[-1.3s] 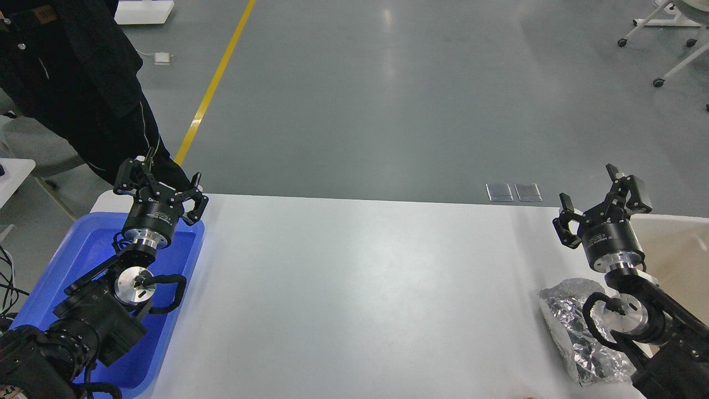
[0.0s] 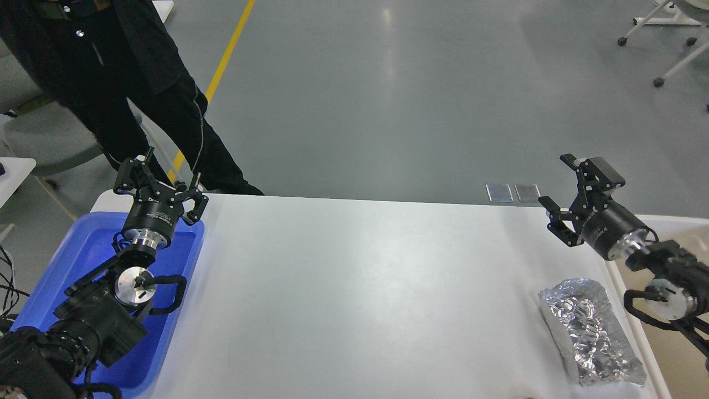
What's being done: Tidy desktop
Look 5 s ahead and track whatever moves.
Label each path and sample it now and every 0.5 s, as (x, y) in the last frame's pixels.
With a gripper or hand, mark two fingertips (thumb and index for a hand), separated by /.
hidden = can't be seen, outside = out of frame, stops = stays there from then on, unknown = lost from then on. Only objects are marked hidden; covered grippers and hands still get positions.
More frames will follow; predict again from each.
crumpled silver foil bag: (588, 331) (588, 331) (588, 331) (588, 331) (588, 331) (587, 329) (591, 311) (617, 273) (651, 246) (682, 232) (695, 261)
robot's right gripper: (572, 150)/(549, 188) (554, 185)/(562, 220) (565, 259)/(601, 266) (579, 315)/(617, 308) (584, 319)/(610, 314) (603, 319)/(603, 319) (597, 307)/(597, 307) (621, 262)/(621, 262) (662, 213)/(662, 213) (700, 222)/(700, 222) outside

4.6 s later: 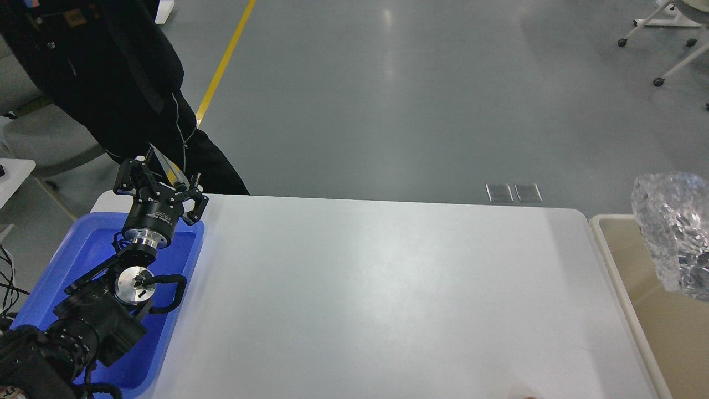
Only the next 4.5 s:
crumpled silver foil bag: (689, 237) (697, 267) (703, 295) (701, 305) (700, 307) hidden hidden hidden hidden hidden
human hand: outside outside outside outside outside outside (195, 88)/(208, 96) (199, 118)/(225, 128) outside outside
robot's right gripper: (708, 231)/(708, 231) outside outside outside outside outside outside (685, 242)/(681, 283) (624, 169)/(594, 205) (612, 151)/(572, 181)

